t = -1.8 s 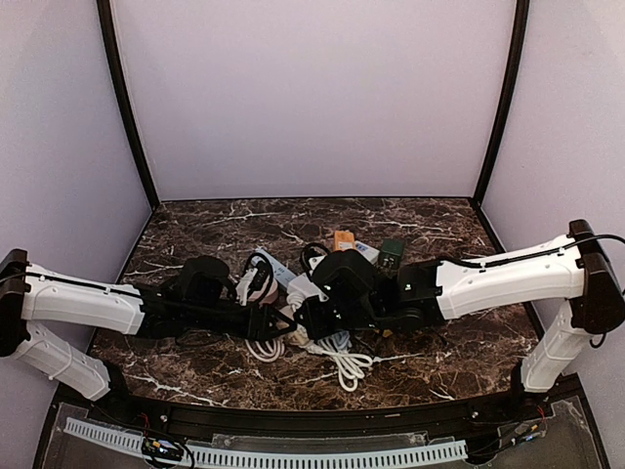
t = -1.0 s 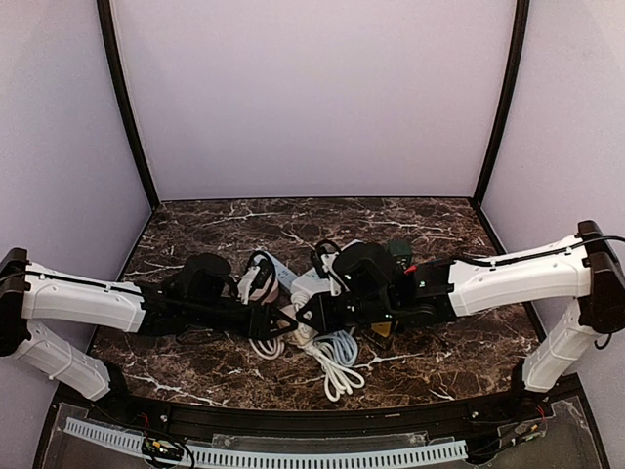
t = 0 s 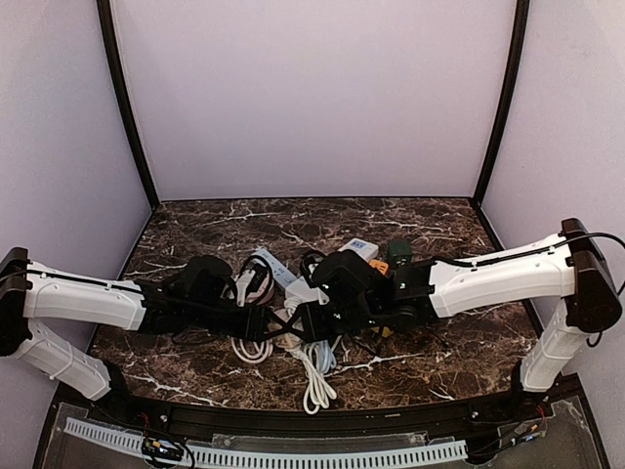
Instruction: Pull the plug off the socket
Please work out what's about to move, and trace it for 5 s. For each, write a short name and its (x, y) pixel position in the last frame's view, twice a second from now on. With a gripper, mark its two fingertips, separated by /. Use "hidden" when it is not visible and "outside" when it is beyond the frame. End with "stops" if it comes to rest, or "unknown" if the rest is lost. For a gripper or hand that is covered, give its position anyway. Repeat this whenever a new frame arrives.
robot's left gripper: (270, 326)/(285, 327) (270, 326)/(285, 327) (269, 325)/(284, 328) (270, 325)/(285, 329) (271, 328)/(286, 330) (272, 327)/(286, 330) (272, 324)/(285, 330) (278, 318)/(290, 324) stops
robot's right gripper: (290, 327)/(310, 323) (290, 326)/(303, 324) (296, 325)/(301, 324) (298, 326)/(303, 325) (299, 328)/(304, 327) (300, 327)/(305, 326) (300, 328)/(304, 328) (303, 324)/(309, 323) stops

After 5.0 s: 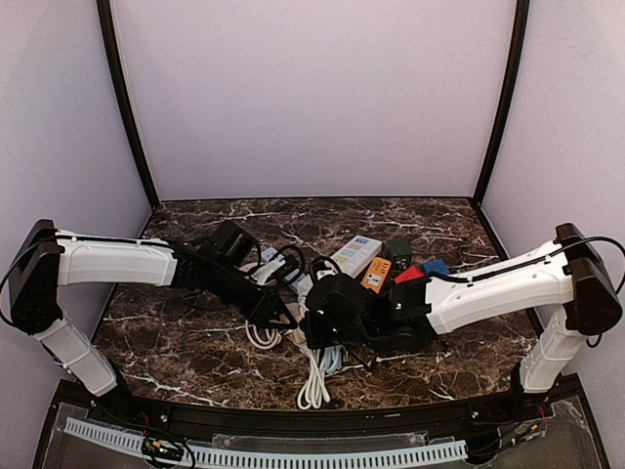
beige cube socket: (294, 322) (293, 320) (293, 318) (292, 317) (285, 312) (273, 306) (270, 301) (274, 297) (278, 294) (281, 294) (283, 297)
white power strip: (341, 267) (340, 266) (340, 265) (340, 264) (340, 266) (359, 250) (373, 239) (377, 238) stops
orange power strip: (375, 275) (376, 275) (376, 275) (377, 275) (375, 273) (367, 284) (358, 288) (358, 288) (358, 287) hidden hidden
blue power strip: (282, 269) (283, 268) (283, 267) (283, 267) (280, 259) (277, 256) stops
white coiled cable with plug: (312, 371) (310, 369) (307, 367) (305, 365) (296, 361) (286, 355) (285, 350) (291, 346) (297, 342) (309, 339) (316, 342)
robot's left gripper: (281, 315)/(291, 323) (279, 315)/(289, 322) (279, 311)/(289, 319) (277, 308)/(288, 316) (262, 304)/(275, 311) (255, 301)/(267, 310) (251, 295)/(262, 305) (253, 295)/(264, 305) (257, 290)/(268, 296) (260, 293)/(273, 291) (262, 296)/(273, 296)
robot's right gripper: (305, 324)/(310, 324) (303, 323)/(309, 322) (305, 318)/(310, 317) (304, 317)/(308, 317) (308, 321)/(313, 320) (330, 294)/(335, 294) (377, 286)/(382, 286) (382, 289)/(404, 292) (378, 266)/(405, 269) (326, 302)/(348, 293) (294, 336)/(313, 324)

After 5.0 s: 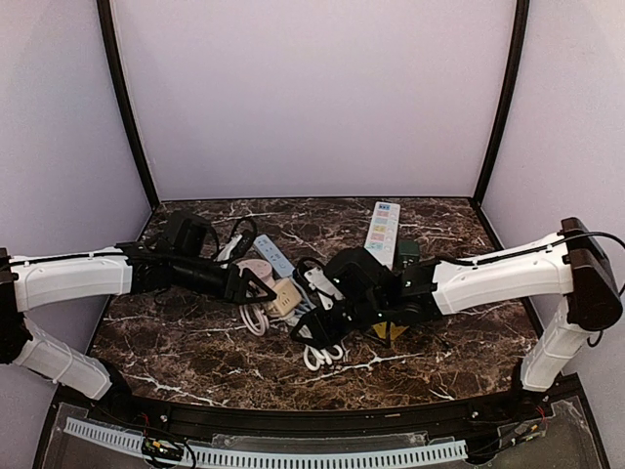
orange power strip: hidden (369, 282) (364, 284) (360, 285) stops
white coiled cable with plug: (316, 343) (319, 346) (321, 349) (321, 351) (319, 353) (323, 353) (326, 353) stops
robot's left gripper: (262, 297)/(273, 296) (264, 294)/(274, 296) (271, 288)/(280, 294) (274, 288)/(282, 295) (275, 289)/(283, 295) (277, 290)/(284, 295) (276, 289)/(283, 295) (275, 294)/(282, 300) (278, 289)/(284, 295) stops
robot's right gripper: (293, 336)/(312, 325) (295, 329)/(298, 327) (298, 330)/(301, 328) (298, 330)/(307, 324) (287, 330)/(308, 318) (292, 323)/(311, 313) (298, 321)/(303, 318) stops

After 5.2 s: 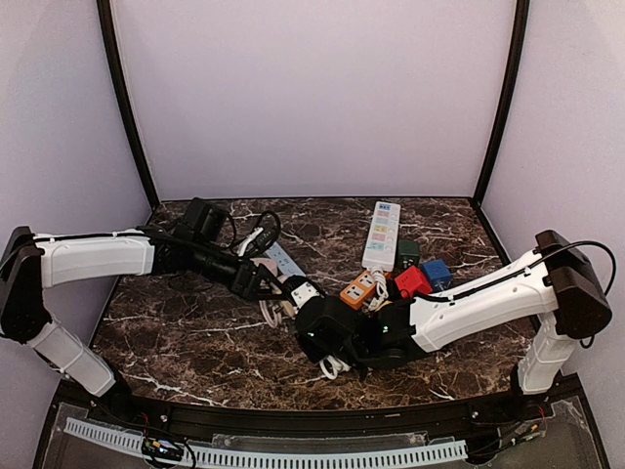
robot's left gripper: (277, 290)/(288, 295) (281, 294)/(291, 298) (283, 302)/(290, 305) (280, 300)/(288, 304) (275, 297)/(283, 299) (278, 300)/(285, 302) (273, 299)/(281, 301) (273, 298)/(280, 299) (275, 296)/(282, 296) (269, 298)/(276, 298) (271, 293)/(278, 293)

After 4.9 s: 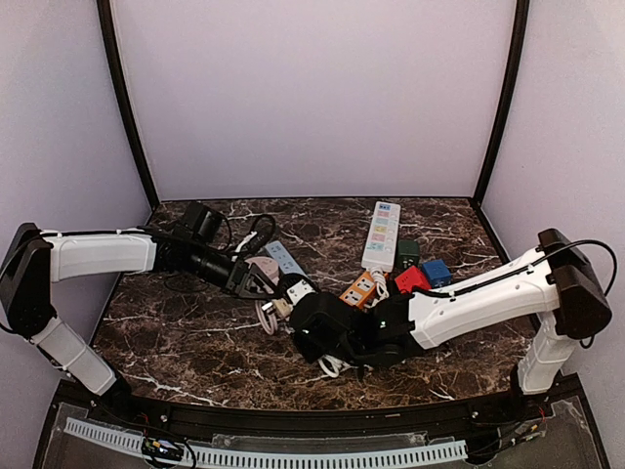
beige cube socket: (283, 302) (284, 301) (283, 305) (286, 299) (285, 300) (283, 303) (286, 298) (284, 302) (276, 293) (265, 277) (255, 261)
blue power strip: (286, 263) (285, 262) (287, 264) (286, 264) (287, 265) (288, 266) (286, 264) (287, 264) (285, 258) (282, 248) (279, 239)
pink round socket: (262, 270) (262, 270) (263, 272) (263, 271) (264, 272) (264, 273) (265, 272) (265, 272) (258, 269) (248, 262) (238, 256)
white coiled cable with plug: (326, 353) (328, 351) (327, 355) (329, 352) (329, 352) (329, 353) (330, 351) (330, 352) (343, 344) (362, 330) (381, 317)
robot's left gripper: (271, 295)/(278, 294) (271, 293)/(278, 292) (269, 301)/(275, 300) (273, 292)/(279, 291) (272, 294)/(278, 293) (270, 297)/(276, 296) (272, 290)/(278, 289) (271, 291)/(278, 290) (255, 279)/(264, 278) (247, 271)/(258, 271) (236, 257)/(246, 258)
robot's right gripper: (297, 324)/(302, 321) (296, 326)/(300, 323) (295, 334)/(299, 330) (301, 322)/(306, 319) (297, 329)/(302, 325) (297, 332)/(302, 328) (305, 320)/(310, 318) (300, 325)/(305, 322) (294, 363)/(297, 358) (329, 322)/(334, 319) (382, 289)/(386, 287)

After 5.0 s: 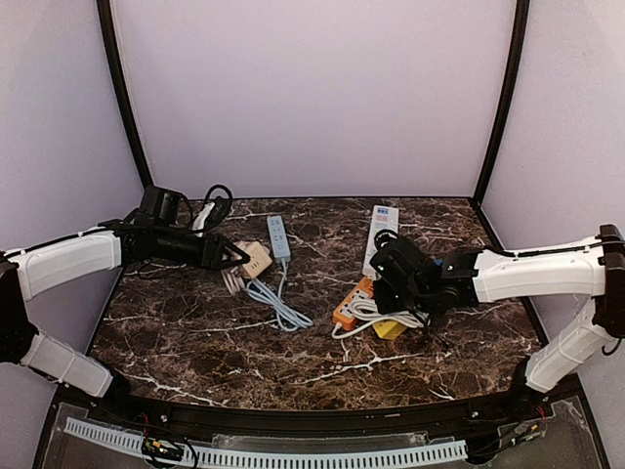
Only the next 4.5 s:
beige cube socket: (254, 260) (259, 263) (274, 273) (291, 285) (292, 286) (290, 286) (290, 288) (293, 292) (304, 299) (324, 309)
blue power strip: (278, 238) (278, 238) (280, 246) (282, 255) (282, 256) (281, 257) (281, 258) (281, 259) (285, 262) (294, 267)
pink round socket: (237, 256) (243, 258) (249, 268) (255, 280) (254, 284) (252, 286) (252, 288) (252, 291) (258, 295) (270, 298)
white coiled cable with plug: (383, 316) (385, 356) (387, 364) (390, 367) (391, 367) (391, 367) (391, 367) (391, 367) (393, 369) (399, 372)
robot's left gripper: (236, 257)/(247, 258) (242, 260)/(251, 260) (266, 281)/(275, 290) (276, 273)/(285, 286) (273, 275)/(282, 289) (271, 271)/(280, 284) (271, 270)/(280, 284) (271, 277)/(280, 291) (265, 272)/(281, 294) (269, 273)/(281, 300)
robot's right gripper: (382, 289)/(387, 288) (369, 280)/(404, 276) (366, 263)/(398, 268) (305, 284)/(334, 298) (290, 272)/(313, 291) (288, 272)/(306, 293) (288, 270)/(304, 291) (292, 276)/(304, 292) (310, 272)/(325, 285) (321, 288)/(341, 288)

